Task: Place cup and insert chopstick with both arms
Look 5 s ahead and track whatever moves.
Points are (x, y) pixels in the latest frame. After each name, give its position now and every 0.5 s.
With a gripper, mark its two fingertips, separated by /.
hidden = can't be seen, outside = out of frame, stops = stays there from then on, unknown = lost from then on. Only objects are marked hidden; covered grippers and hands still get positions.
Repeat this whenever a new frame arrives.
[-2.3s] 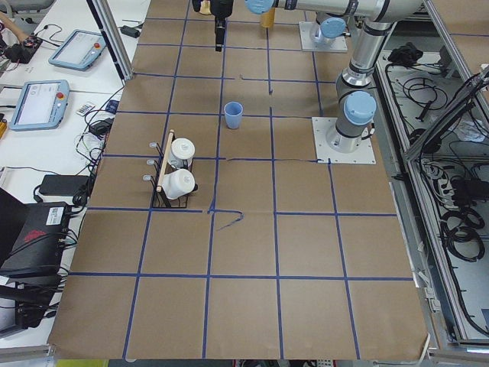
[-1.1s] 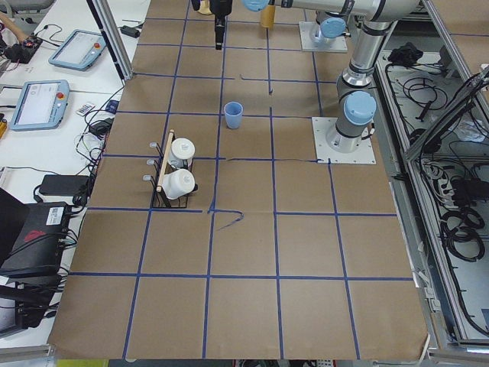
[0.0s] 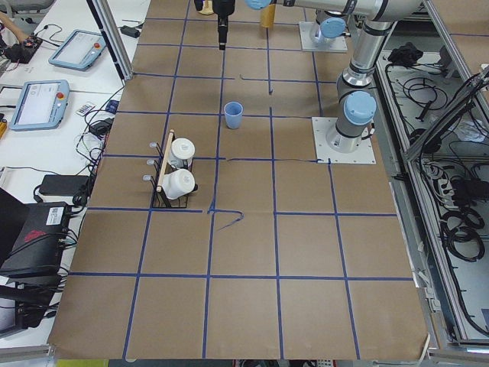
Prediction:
light blue cup: (233, 115) (233, 115) (233, 115) (233, 115) (233, 115) (233, 115) (233, 115) (233, 115) (233, 115) (231, 111) (226, 93)
black two-finger gripper: (222, 50)/(222, 47) (224, 52)/(224, 48) (224, 56)/(224, 52) (224, 63)/(224, 58) (223, 70)/(223, 65) (228, 91)/(227, 85) (234, 117)/(233, 109) (236, 122)/(234, 115) (236, 122)/(234, 116) (234, 115)/(233, 111) (230, 95)/(229, 91)

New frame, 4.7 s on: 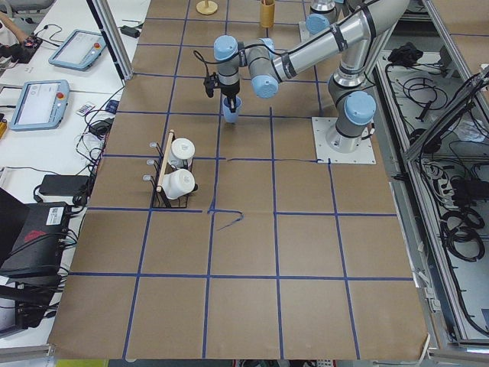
light blue cup: (231, 109) (224, 85) (220, 67) stops
pink chopstick: hidden hidden hidden hidden hidden hidden hidden (214, 44) (219, 48) (224, 53) (228, 57)
black two-finger gripper: (233, 112)/(232, 109) (229, 86)/(227, 82) (226, 68)/(224, 64) (226, 68)/(225, 64) (221, 71)/(221, 67) (216, 75)/(217, 70) (215, 75)/(216, 70) (220, 69)/(221, 64) stops

